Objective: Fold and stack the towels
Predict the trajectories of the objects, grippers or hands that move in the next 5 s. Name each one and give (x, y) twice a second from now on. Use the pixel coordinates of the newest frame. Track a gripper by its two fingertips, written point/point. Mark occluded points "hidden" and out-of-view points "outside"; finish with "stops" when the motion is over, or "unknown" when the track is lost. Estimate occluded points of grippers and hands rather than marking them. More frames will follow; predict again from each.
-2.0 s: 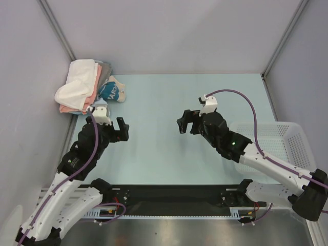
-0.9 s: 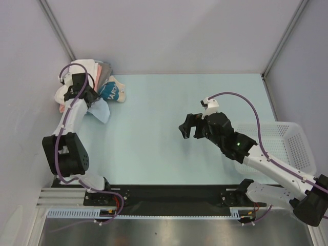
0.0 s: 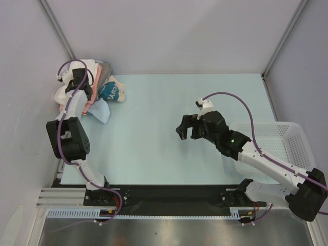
white towel: (78, 85) (78, 85) (78, 85) (78, 85) (78, 85) (78, 81) (110, 76) (166, 97) (169, 127) stops
robot's left gripper: (80, 102)/(82, 100) (74, 90)/(75, 88) (71, 86)/(76, 81) (80, 100)/(85, 95) (83, 97)/(83, 97) (77, 79)/(77, 79) (112, 40)/(112, 40) (140, 59)/(140, 59) (149, 145)/(149, 145) stops
robot's right gripper: (177, 129)/(193, 126) (176, 131)/(192, 128) (174, 132)/(190, 129) (174, 132)/(190, 129) (174, 132)/(190, 129) (174, 133)/(190, 130) (175, 129)/(191, 126) (189, 112)/(207, 112) (183, 141)/(199, 139) (186, 150)/(198, 149) (182, 147)/(191, 147)

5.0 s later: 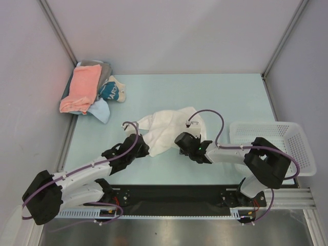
white towel: (170, 129) (170, 129) (170, 130) (171, 133) (171, 133) (170, 126) (166, 107) (156, 88) (161, 108) (169, 116) (163, 103)
robot's left gripper: (148, 147)/(148, 147) (147, 148)/(147, 148) (143, 151)/(149, 150) (136, 153)/(143, 151) (137, 158)/(144, 155) (142, 151)/(142, 151) (134, 80)/(134, 80) (78, 48)/(78, 48) (121, 38)/(121, 38) (145, 52)/(145, 52) (141, 60)/(141, 60)
robot's right gripper: (183, 147)/(191, 147) (188, 148)/(189, 148) (200, 142)/(200, 142) (206, 147)/(206, 147) (207, 147)/(207, 147) (205, 141)/(205, 141) (210, 74)/(210, 74) (230, 43)/(230, 43) (212, 25)/(212, 25) (200, 54)/(200, 54) (195, 62)/(195, 62)

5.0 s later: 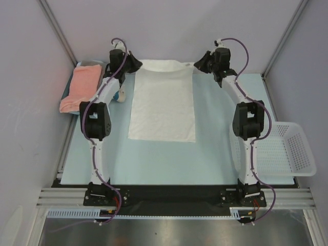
white towel: (163, 102) (162, 110) (162, 113) (162, 115) (162, 116) (162, 116) (162, 117) stops
robot's left gripper: (141, 63)/(141, 63) (136, 84)/(136, 84) (134, 115)/(134, 115) (133, 122)/(133, 122) (131, 121)/(132, 121) (131, 121)/(131, 120) (130, 123)/(130, 123) (130, 130)/(130, 130) (129, 126)/(129, 126) (130, 137)/(130, 137) (124, 138)/(132, 134)
robot's right gripper: (195, 64)/(195, 64) (195, 93)/(195, 93) (191, 112)/(191, 112) (192, 118)/(192, 118) (195, 119)/(195, 119) (195, 122)/(195, 122) (194, 123)/(194, 123) (194, 132)/(194, 132) (196, 128)/(196, 128) (195, 140)/(195, 140) (193, 142)/(199, 143)

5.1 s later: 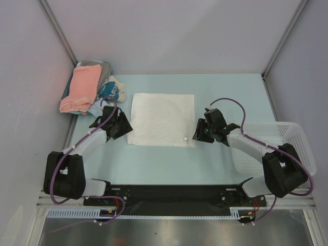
robot's left gripper: (123, 134)/(132, 129) (129, 136)/(138, 132) (131, 139)/(140, 137) (134, 148)/(145, 146) (141, 117)/(150, 114) (144, 116)/(149, 114) (144, 115)/(149, 112) (135, 101)/(140, 99) (129, 99)/(134, 97) (129, 99)/(136, 97) (129, 101)/(138, 99)
robot's right gripper: (193, 138)/(200, 139) (187, 137)/(191, 138) (192, 143)/(195, 144) (205, 148)/(209, 149) (178, 109)/(180, 110) (172, 105)/(172, 105) (183, 98)/(184, 98) (184, 98)/(185, 99) (186, 98)/(186, 98) (191, 96)/(192, 96) (193, 92)/(197, 93)

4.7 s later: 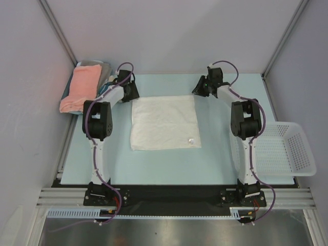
white towel: (165, 124) (165, 124) (165, 124) (165, 124) (165, 124) (165, 123) (165, 122) (165, 121) (165, 125) (165, 129) (165, 132)
robot's left gripper: (129, 101)/(137, 98) (130, 102)/(138, 99) (130, 103)/(137, 101) (131, 103)/(138, 101) (132, 102)/(138, 101) (137, 100)/(138, 100) (137, 99)/(137, 99) (138, 96)/(138, 96) (133, 102)/(133, 102) (133, 113)/(133, 113) (132, 119)/(132, 119)
robot's right gripper: (193, 93)/(195, 93) (192, 94)/(196, 95) (191, 93)/(196, 94) (190, 96)/(195, 97) (189, 97)/(194, 97) (191, 97)/(192, 97) (193, 97)/(193, 97) (195, 95)/(195, 95) (195, 103)/(195, 103) (198, 112)/(198, 112) (198, 120)/(198, 120)

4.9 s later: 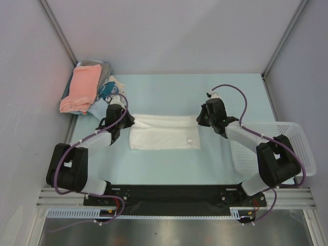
white towel: (165, 132) (165, 134) (165, 135) (165, 135) (165, 136) (165, 136) (165, 137) (165, 137) (165, 137) (165, 137) (167, 139)
robot's left gripper: (133, 118)/(133, 118) (131, 121)/(131, 121) (132, 129)/(132, 129) (131, 130)/(131, 130) (131, 134)/(132, 134) (129, 133)/(132, 132) (134, 132)/(137, 132) (133, 142)/(135, 141) (134, 143)/(136, 142) (136, 143)/(138, 142) (139, 129)/(141, 129)
robot's right gripper: (198, 119)/(198, 119) (197, 127)/(197, 127) (198, 129)/(198, 129) (198, 133)/(198, 133) (198, 135)/(198, 135) (199, 134)/(203, 135) (190, 134)/(195, 134) (195, 136)/(203, 137) (191, 137)/(202, 138) (188, 136)/(193, 136) (196, 140)/(196, 140)

